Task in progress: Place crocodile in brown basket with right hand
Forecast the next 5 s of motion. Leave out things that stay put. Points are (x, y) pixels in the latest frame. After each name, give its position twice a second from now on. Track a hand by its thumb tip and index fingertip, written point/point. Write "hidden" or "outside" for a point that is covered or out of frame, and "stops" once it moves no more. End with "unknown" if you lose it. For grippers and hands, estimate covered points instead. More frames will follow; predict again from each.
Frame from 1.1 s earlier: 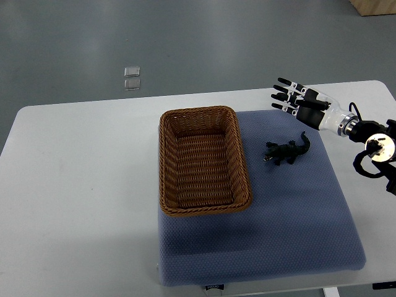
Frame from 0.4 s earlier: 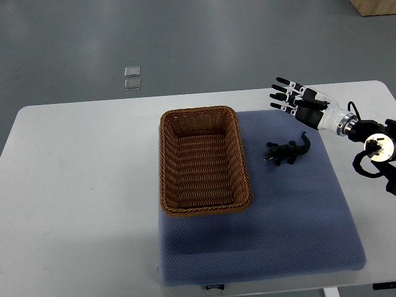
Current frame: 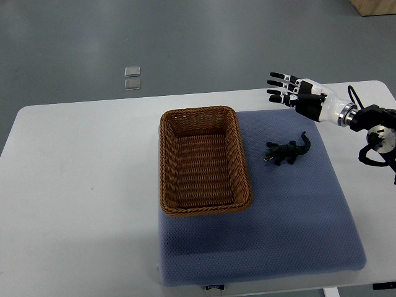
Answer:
dark toy crocodile: (287, 150) (287, 150) (287, 150) (287, 150) (286, 150) (285, 149) (283, 148) (284, 145) (285, 141) (282, 130) (249, 123)
five-fingered robot hand: (288, 102)/(270, 74) (269, 121)/(262, 87) (281, 146)/(259, 111) (284, 159)/(257, 129) (282, 160)/(260, 136) (281, 157)/(263, 139) (280, 154)/(265, 143) (280, 150)/(266, 139) (282, 145)/(268, 135) (280, 134)/(264, 124) (248, 127)/(232, 116)

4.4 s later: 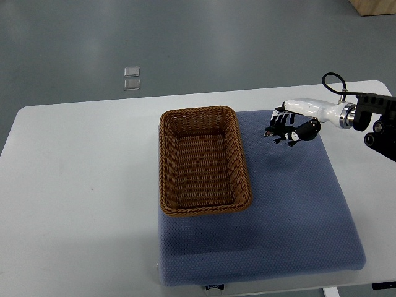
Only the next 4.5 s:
dark toy crocodile: (288, 131) (255, 124) (222, 117) (194, 123) (189, 148) (191, 158) (194, 161) (197, 163) stops
five-fingered robot hand: (286, 135)/(271, 125) (255, 128)/(238, 118) (223, 121)/(205, 111) (196, 127)/(175, 116) (190, 153)/(169, 143) (194, 152)/(176, 138) (202, 124)/(191, 100) (211, 97)/(206, 63) (250, 90)/(242, 60) (289, 88)/(277, 66)

